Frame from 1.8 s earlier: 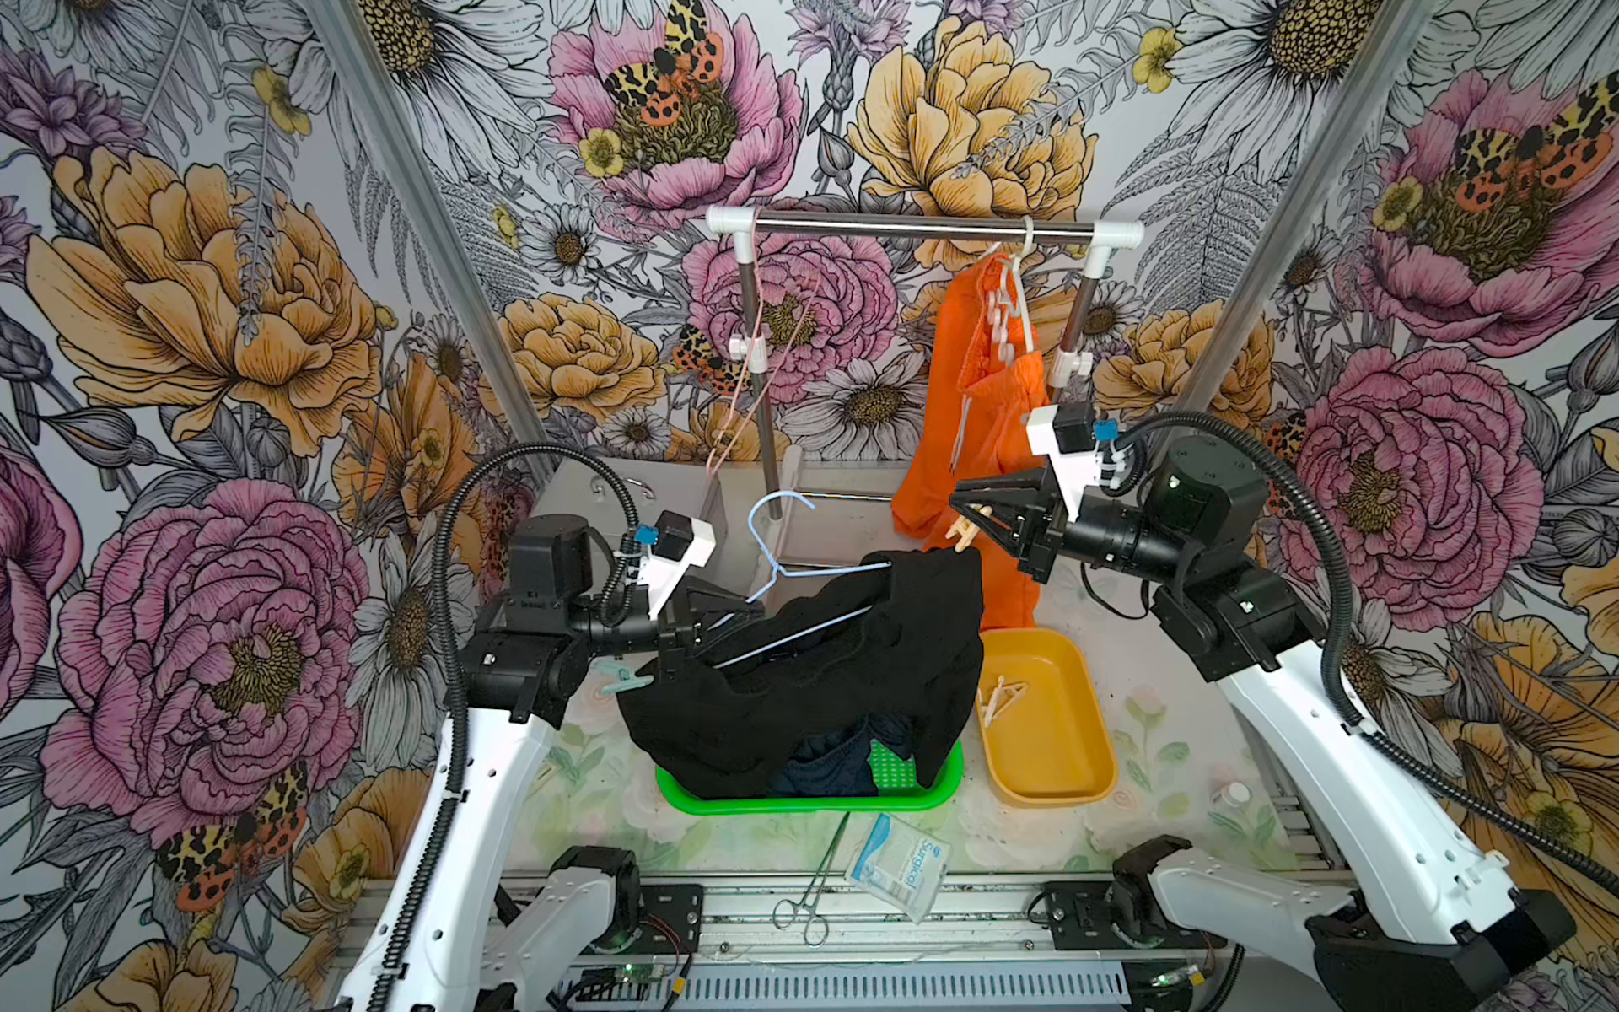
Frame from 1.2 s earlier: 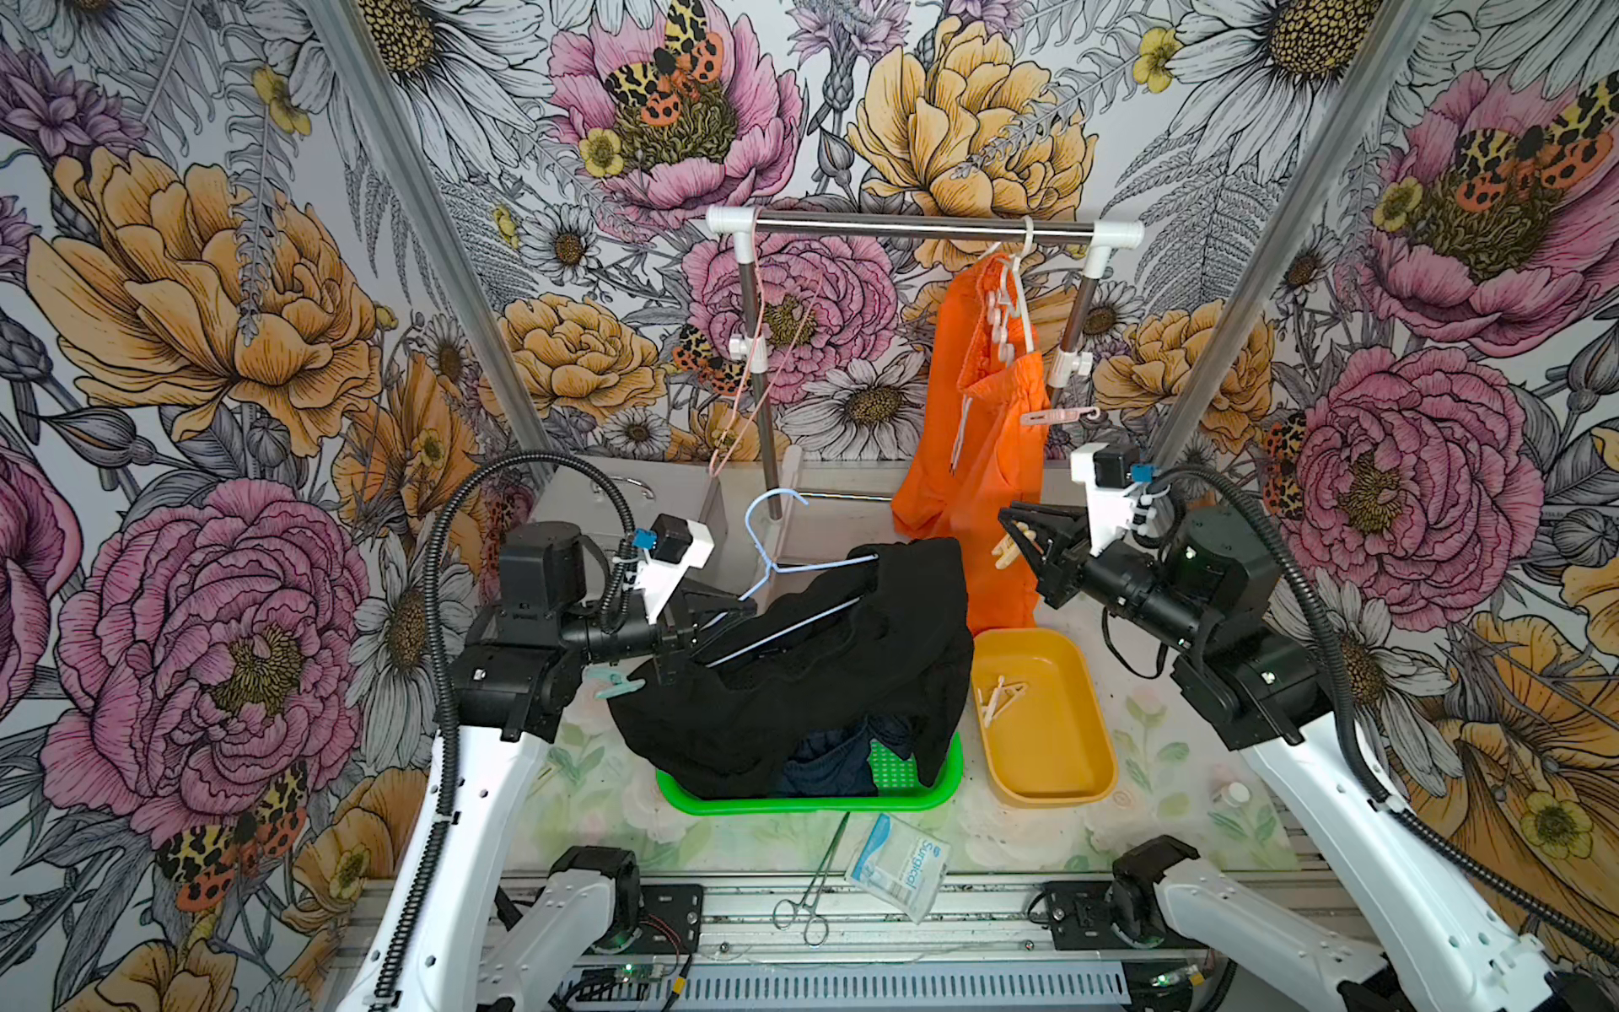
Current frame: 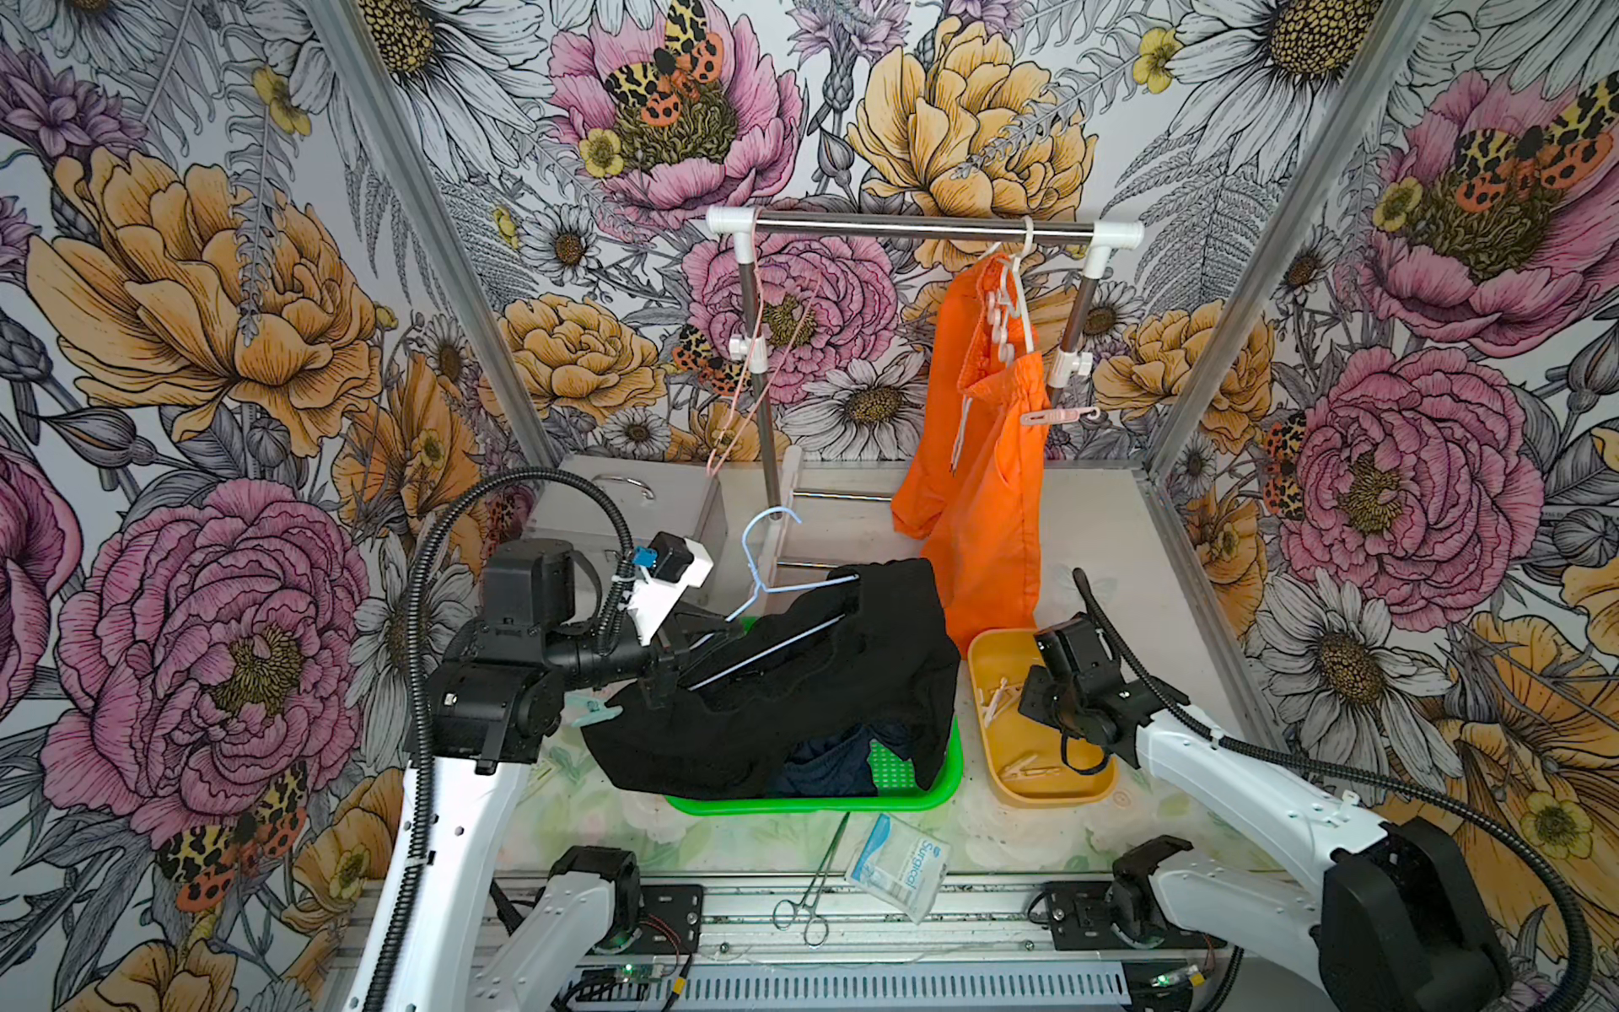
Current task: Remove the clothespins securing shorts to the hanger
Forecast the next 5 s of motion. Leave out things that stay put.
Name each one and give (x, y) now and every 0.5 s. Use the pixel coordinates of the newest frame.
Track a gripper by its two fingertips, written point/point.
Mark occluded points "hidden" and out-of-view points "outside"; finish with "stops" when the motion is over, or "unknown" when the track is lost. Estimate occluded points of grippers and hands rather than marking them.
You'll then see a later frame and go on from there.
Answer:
light blue wire hanger: (766, 607) (758, 607) (752, 611) (776, 630) (808, 611) (823, 607) (830, 613) stops
teal clothespin: (600, 711) (584, 711) (571, 710) (609, 698) (658, 677) (680, 671) (688, 672) (688, 683) (693, 681) (688, 667) (688, 652)
left gripper: (739, 622)/(739, 632) (732, 625)/(732, 635) (724, 624)/(724, 634) (769, 632)/(769, 642) (805, 611)/(805, 621) (826, 605)/(826, 615) (837, 601)/(839, 617) (832, 574)/(853, 612) (706, 557)/(756, 607) (670, 629)/(720, 668) (671, 656)/(718, 677)
right gripper: (1025, 701)/(1032, 721) (1014, 647)/(1021, 681) (949, 591)/(965, 641) (868, 566)/(845, 598) (872, 558)/(845, 582) (857, 551)/(837, 567) (847, 546)/(842, 556) (842, 559)/(837, 569) (845, 557)/(840, 567) stops

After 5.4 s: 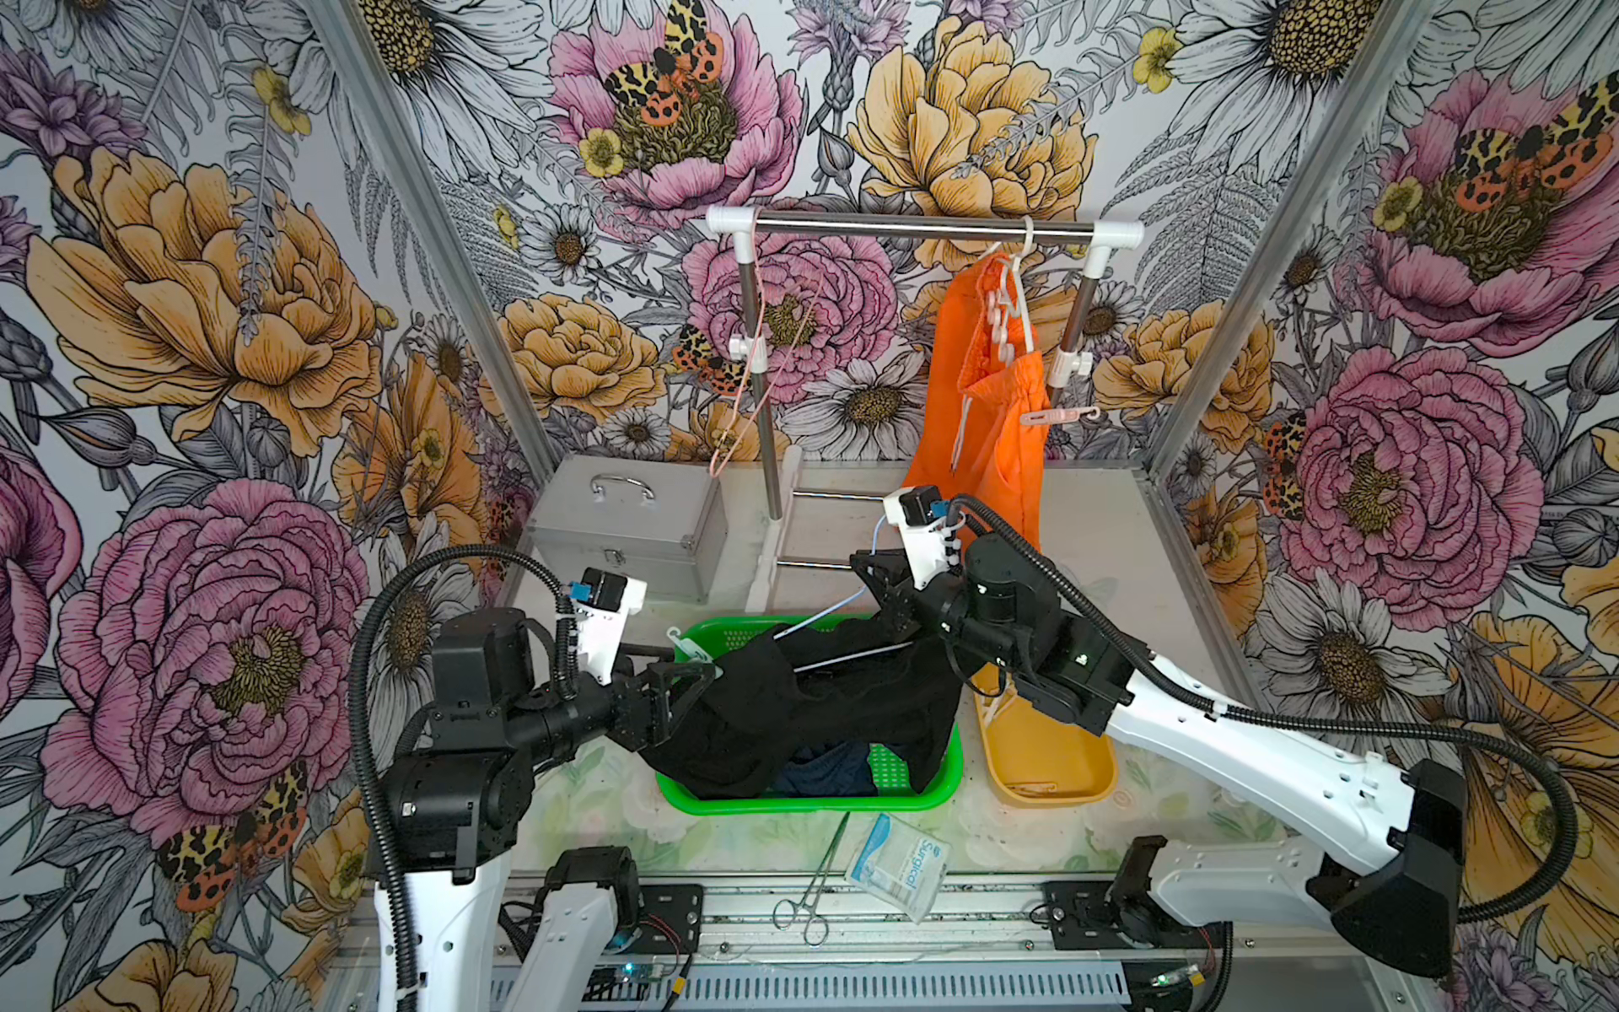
teal clothespin: (688, 648) (702, 644) (711, 637) (716, 635) (717, 636) (720, 639) (713, 632) (711, 632) (799, 691) (883, 762) hidden
left gripper: (673, 650)/(716, 670) (681, 633)/(721, 655) (697, 624)/(735, 648) (701, 622)/(739, 643) (702, 622)/(738, 642) (710, 621)/(732, 636) (706, 615)/(724, 627) (703, 610)/(721, 622) (804, 670)/(817, 686) (888, 749)/(895, 764) (941, 807)/(946, 820)

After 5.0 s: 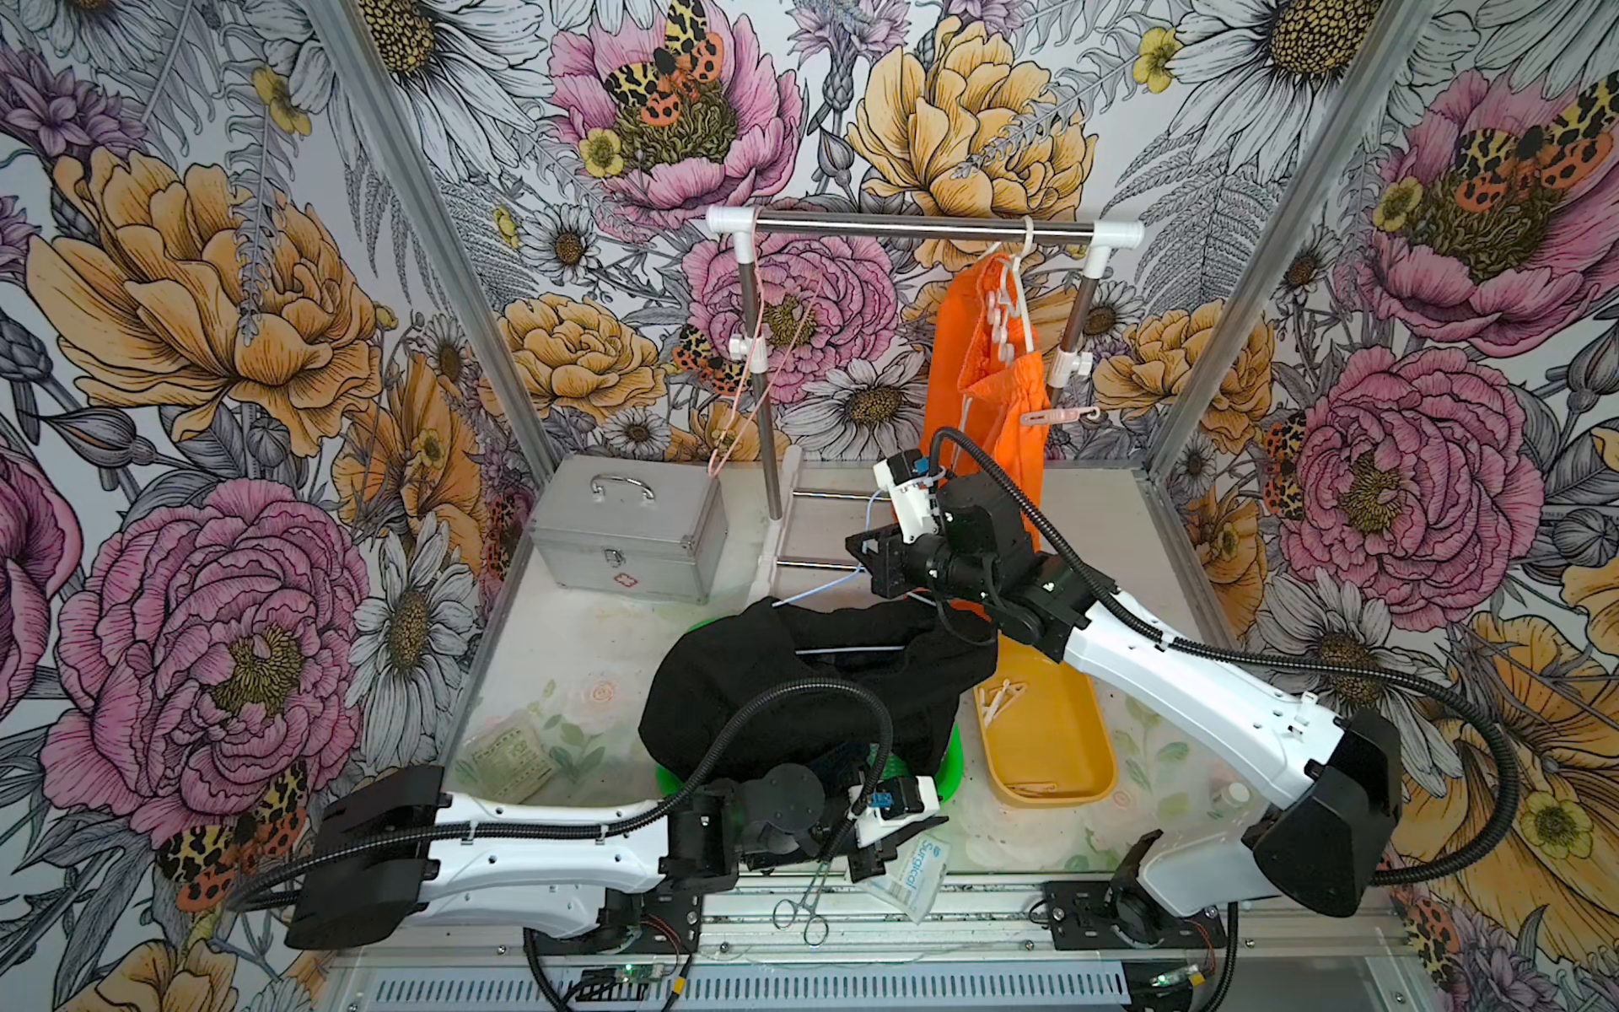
light blue wire hanger: (840, 589) (840, 589) (840, 589) (840, 589) (841, 590) (845, 592) (837, 612) (825, 627) (815, 630) (800, 625) (774, 635)
left gripper: (941, 807)/(946, 820) (1010, 769)/(1018, 779) (1044, 743)/(1052, 756) (1054, 741)/(1066, 776) (991, 752)/(1008, 789) (832, 658)/(863, 676) (787, 584)/(822, 615) (802, 610)/(832, 643) (814, 622)/(830, 643) (800, 632)/(806, 643) (764, 640)/(766, 650)
right gripper: (850, 536)/(845, 546) (852, 536)/(847, 546) (853, 536)/(847, 546) (853, 536)/(847, 546) (853, 536)/(851, 546) (858, 536)/(855, 546) (847, 554)/(845, 564) (830, 569)/(827, 579) (820, 574)/(818, 586) (824, 567)/(815, 587) (893, 554)/(885, 582)

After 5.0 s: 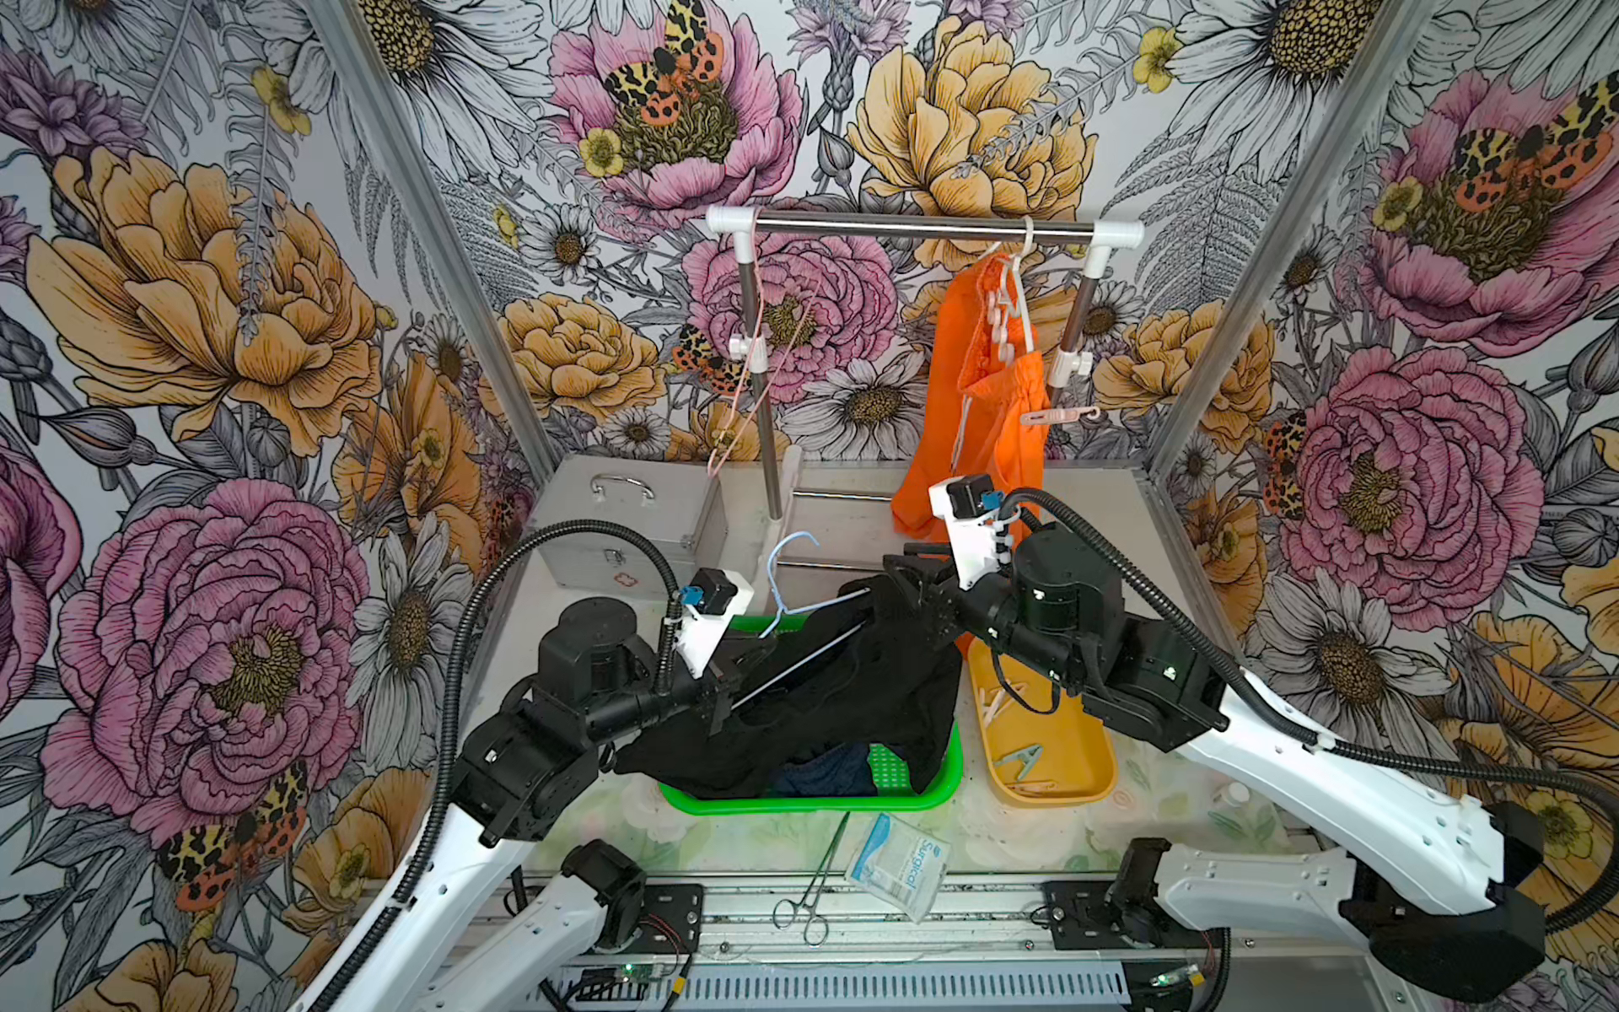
light blue wire hanger: (774, 635) (774, 632) (774, 632) (774, 629) (773, 628) (772, 629) (772, 635) (774, 652) (776, 647) (787, 611) (818, 550)
left gripper: (764, 640)/(766, 650) (764, 638)/(766, 648) (764, 638)/(766, 648) (766, 634)/(768, 644) (765, 635)/(768, 645) (763, 638)/(765, 648) (758, 647)/(761, 657) (748, 669)/(751, 679) (746, 669)/(749, 679) (746, 638)/(749, 648) (785, 579)/(785, 589)
right gripper: (893, 554)/(885, 582) (913, 584)/(921, 622) (868, 579)/(883, 630) (862, 583)/(876, 623) (868, 581)/(878, 610) (882, 575)/(888, 594) (897, 572)/(900, 584) (917, 572)/(919, 584) (927, 574)/(929, 586) (932, 578)/(935, 591) (952, 575)/(954, 588)

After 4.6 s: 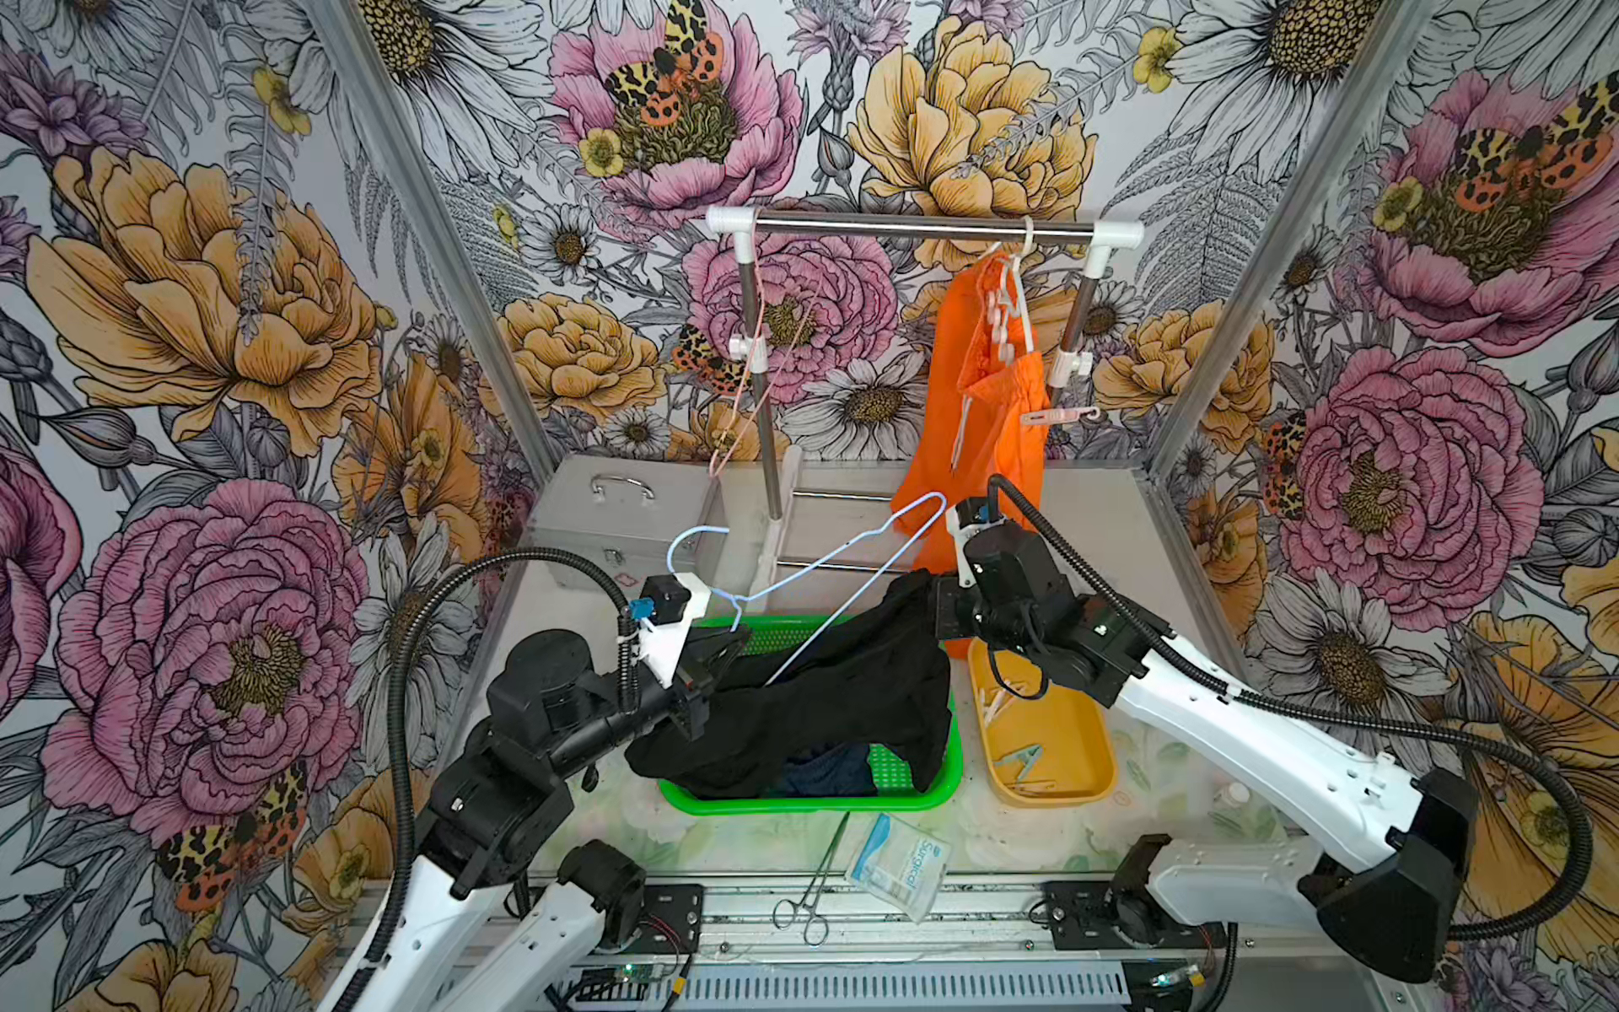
black shorts: (802, 688) (809, 688) (830, 681) (835, 683) (811, 707) (799, 724) (792, 727) (792, 721) stops
light blue wire hanger: (789, 602) (825, 536) (847, 458) (792, 463) (709, 494) (673, 519) (674, 523) (676, 530) (679, 538) (688, 526) (710, 486)
left gripper: (746, 630)/(749, 640) (794, 567)/(794, 577) (817, 488)/(817, 498) (766, 498)/(769, 509) (689, 526)/(695, 534) (651, 547)/(658, 555) (654, 551)/(661, 559) (652, 556)/(660, 564) (650, 559)/(658, 567) (660, 544)/(668, 551) (689, 493)/(697, 500)
right gripper: (934, 579)/(936, 592) (956, 574)/(959, 587) (971, 554)/(971, 567) (961, 557)/(961, 569) (858, 614)/(862, 625) (777, 663)/(782, 673) (758, 677)/(768, 691) (772, 647)/(792, 675) (780, 668)/(808, 703) (799, 712)/(821, 736) (825, 703)/(843, 723)

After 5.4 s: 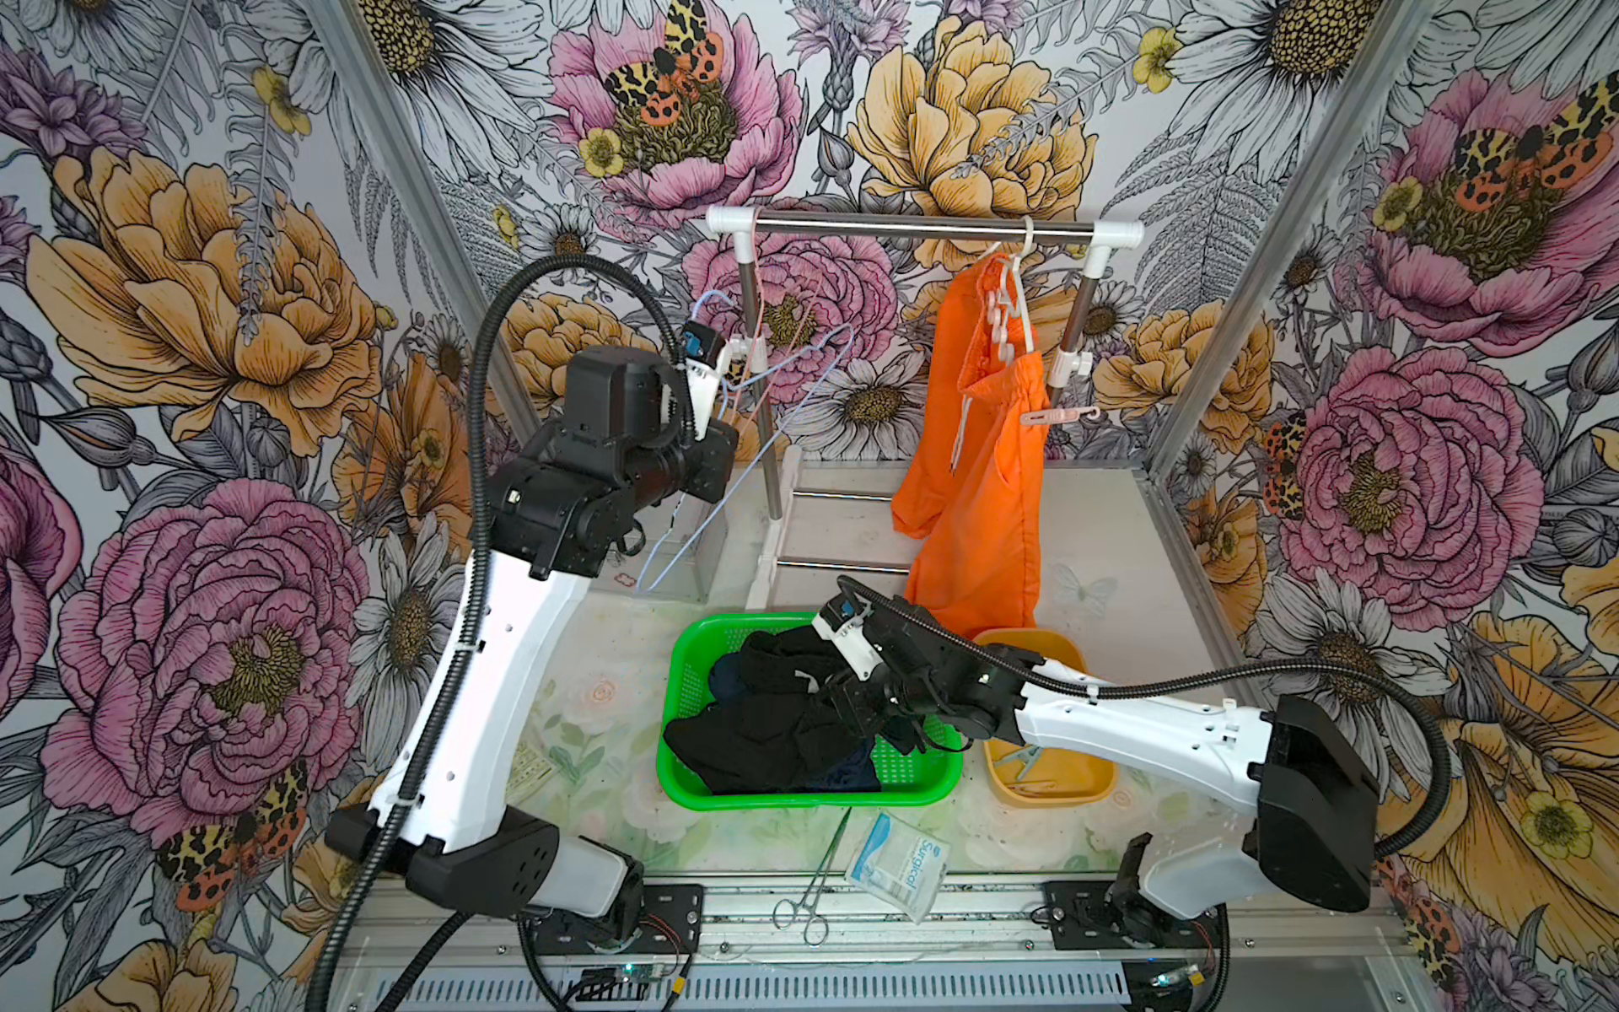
light blue wire hanger: (736, 435) (774, 369) (774, 362) (773, 350) (772, 339) (778, 342) (785, 344) stops
left gripper: (729, 428)/(736, 435) (777, 347)/(784, 354) (789, 336)/(797, 344) (789, 326)/(797, 333) (790, 317)/(798, 325) (795, 326)/(809, 331) (795, 338)/(822, 347) (782, 354)/(824, 357) (767, 410)/(818, 400) (760, 458)/(819, 438) (808, 458)/(869, 441)
right gripper: (830, 688)/(850, 713) (830, 670)/(855, 703) (837, 658)/(865, 696) (837, 658)/(865, 696) (837, 658)/(865, 696) (838, 657)/(866, 696) (845, 653)/(872, 695) (889, 623)/(911, 676) (975, 511)/(991, 567) (1051, 405)/(1062, 462) (1061, 332)/(1076, 382)

